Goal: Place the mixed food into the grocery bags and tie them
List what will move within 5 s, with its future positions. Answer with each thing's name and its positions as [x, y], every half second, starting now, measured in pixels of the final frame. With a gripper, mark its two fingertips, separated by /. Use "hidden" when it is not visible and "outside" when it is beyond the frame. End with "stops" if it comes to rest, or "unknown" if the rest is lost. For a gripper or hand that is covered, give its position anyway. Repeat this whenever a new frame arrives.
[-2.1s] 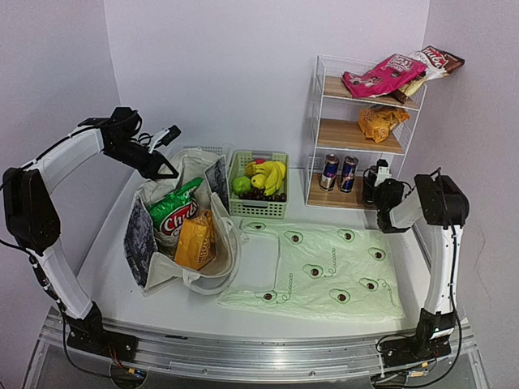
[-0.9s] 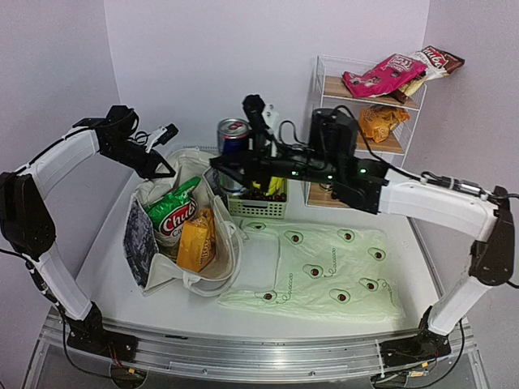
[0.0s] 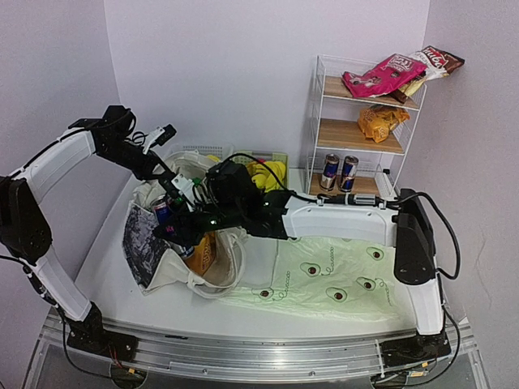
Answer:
Red Bull can: [173, 227] [188, 203] [207, 201] [214, 228] [213, 226] [209, 226] [203, 227] hidden hidden hidden hidden
canvas tote bag: [183, 226] [183, 225] [184, 225] [186, 225] [185, 225] [178, 224] [162, 225] [129, 231] [114, 235] stops
green chip bag: [170, 216] [169, 214] [170, 212] [171, 210] [171, 208] [167, 207] [150, 211] [107, 222] [92, 223] [94, 221] [94, 215]
orange snack bag: [199, 246] [196, 243] [195, 242] [193, 241] [192, 239] [188, 237] [178, 235] [161, 229] hidden hidden hidden
white vegetable basket: [195, 177] [195, 177] [195, 177] [195, 177] [195, 177] [193, 177] [190, 176] [184, 178] stops
robot's left gripper: [171, 175]/[171, 175] [170, 175]/[171, 176] [171, 175]/[171, 175] [169, 174]/[170, 175] [166, 173]/[166, 174] [164, 174]/[165, 174] [139, 175]/[140, 175] [89, 183]/[90, 184] [94, 135]/[113, 154] [139, 197]/[147, 228] [144, 209]/[145, 211]
robot's right gripper: [156, 231]/[166, 219] [173, 204]/[184, 197] [193, 198]/[206, 190] [183, 202]/[203, 183] [223, 191]/[252, 179] [226, 252]/[255, 252] [214, 234]/[214, 234] [165, 185]/[166, 185] [157, 193]/[157, 193] [157, 189]/[157, 189] [161, 179]/[178, 187]

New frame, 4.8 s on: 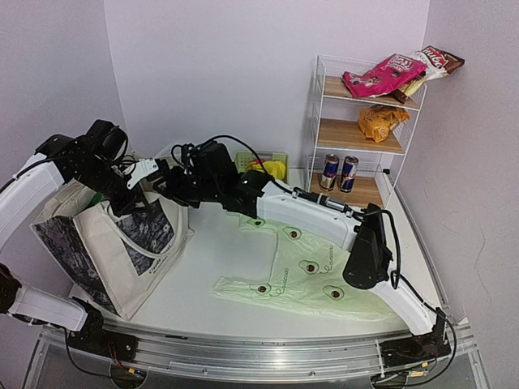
canvas tote bag: [114, 235] [116, 235] [114, 231] [117, 232] [118, 233] [118, 233] [107, 233] [101, 233] stops
green chip bag: [94, 215] hidden hidden [92, 217] [92, 217] [92, 217] [84, 220] [80, 220] [79, 220] [79, 220] hidden
robot's left gripper: [146, 204]/[149, 210] [119, 205]/[121, 206] [99, 195]/[100, 195] [118, 190]/[135, 206] [103, 120]/[125, 144] [103, 140]/[119, 164] [91, 167]/[92, 168] [70, 153]/[84, 172] [116, 80]/[136, 99] [198, 171]/[214, 190] [192, 196]/[206, 205]
robot's right gripper: [156, 186]/[164, 190] [178, 171]/[196, 179] [196, 180]/[216, 188] [198, 182]/[219, 190] [210, 188]/[231, 194] [218, 188]/[240, 193] [226, 187]/[248, 191] [232, 188]/[256, 192] [251, 190]/[274, 193] [272, 218]/[297, 218] [280, 217]/[304, 218]

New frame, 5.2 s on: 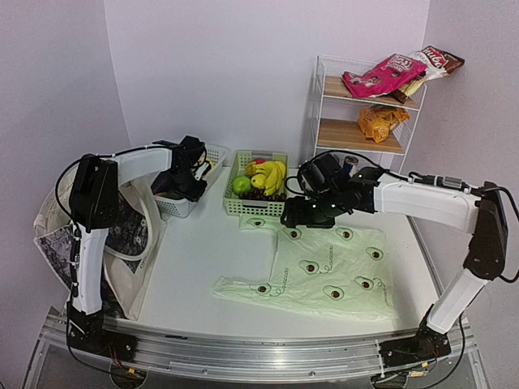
green avocado-print plastic bag: [319, 268] [319, 268] [319, 268] [319, 268] [319, 268] [319, 268] [319, 268] [319, 268] [314, 262] [300, 251] [287, 239]
robot's left gripper: [194, 200]/[198, 202] [205, 194]/[210, 194] [211, 192]/[216, 190] [212, 191]/[217, 189] [211, 191]/[216, 189] [212, 197]/[217, 195] [215, 194]/[220, 192] [218, 194]/[227, 189] [218, 197]/[230, 191] [216, 188]/[234, 180] [217, 143]/[231, 144]
robot's right gripper: [282, 220]/[306, 221] [284, 221]/[308, 222] [282, 220]/[305, 222] [276, 234]/[299, 237] [273, 232]/[294, 234] [276, 243]/[296, 244] [275, 242]/[294, 243] [283, 244]/[284, 244] [283, 233]/[283, 233] [284, 212]/[284, 213] [293, 187]/[294, 187]

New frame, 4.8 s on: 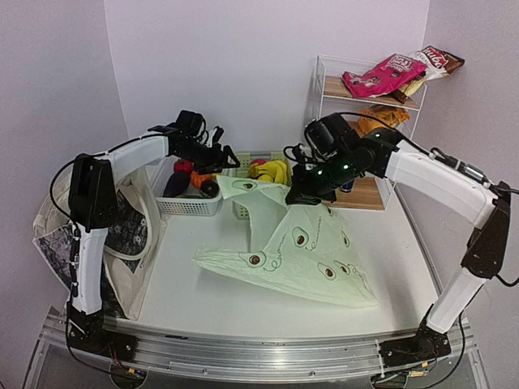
green avocado-print plastic bag: [292, 246] [280, 230] [265, 223] [253, 221] [256, 211] [261, 198] [246, 197] [236, 194] [232, 195] [233, 207] [222, 210]
robot's left gripper: [220, 171]/[238, 165] [208, 147]/[216, 165] [218, 140]/[222, 178] [223, 139]/[225, 182] [225, 147]/[225, 149] [189, 168]/[189, 170] [187, 155]/[188, 155] [191, 149]/[192, 150] [181, 151]/[182, 151] [153, 178]/[171, 208] [175, 100]/[194, 132]
robot's right gripper: [287, 201]/[287, 201] [295, 181]/[295, 181] [280, 182]/[280, 182] [268, 176]/[268, 177] [261, 178]/[261, 178] [281, 149]/[281, 149] [226, 170]/[253, 170] [248, 194]/[280, 182] [261, 200]/[269, 198] [263, 179]/[264, 179] [246, 186]/[246, 186]

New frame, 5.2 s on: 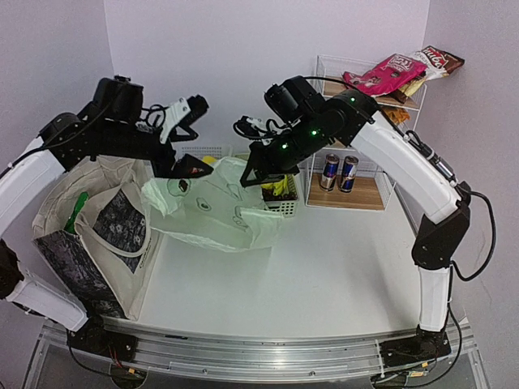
green avocado-print plastic bag: [213, 207] [221, 214] [216, 215] [205, 213] [199, 202] [195, 210] [195, 222] [195, 221] [195, 221] stops
bunch of bananas: [273, 175] [273, 175] [273, 175] [273, 175] [273, 175] [273, 175] [273, 175] [273, 175] [272, 173] [261, 120] [197, 132]
robot's left gripper: [196, 135]/[212, 169] [210, 143]/[223, 183] [207, 159]/[212, 173] [196, 189]/[197, 190] [182, 185]/[183, 186] [174, 178]/[175, 179] [169, 178]/[170, 179] [171, 178]/[172, 178] [171, 178]/[172, 178] [175, 173]/[177, 173] [180, 171]/[181, 171]
robot's right gripper: [243, 183]/[243, 183] [237, 184]/[237, 184] [234, 185]/[235, 185] [214, 172]/[215, 172] [229, 161]/[247, 170] [264, 120]/[281, 129] [269, 169]/[291, 169] [272, 175]/[290, 174] [283, 178]/[286, 178] [274, 130]/[278, 132] [188, 124]/[189, 126]

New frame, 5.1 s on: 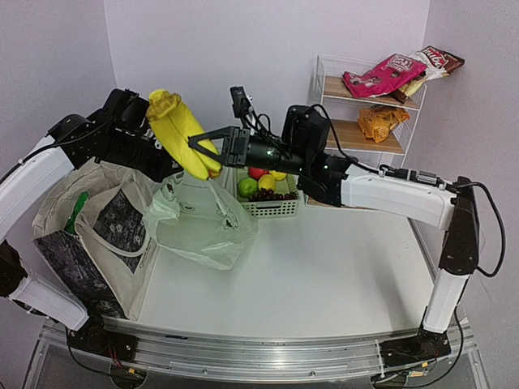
green avocado-print plastic bag: [200, 220] [205, 233] [215, 237] [232, 239] [232, 235] [210, 240] [203, 254] [203, 259] stops
bunch of bananas: [183, 135] [187, 207] [224, 242] [236, 240] [224, 232] [214, 244] [215, 248] stops
robot's left gripper: [183, 168]/[184, 169] [191, 173]/[192, 174] [191, 180]/[192, 181] [196, 190]/[196, 191] [209, 189]/[209, 189] [183, 193]/[184, 193] [166, 208]/[166, 209] [170, 212]/[171, 213] stops
robot's right gripper: [190, 144]/[191, 145] [194, 260]/[198, 256] [242, 255]/[247, 251] [263, 238]/[269, 234] [225, 221]/[240, 216] [213, 190]/[238, 183] [253, 162]/[272, 158] [258, 191]/[279, 187] [260, 196]/[273, 193] [273, 189]/[275, 189] [262, 197]/[263, 197]

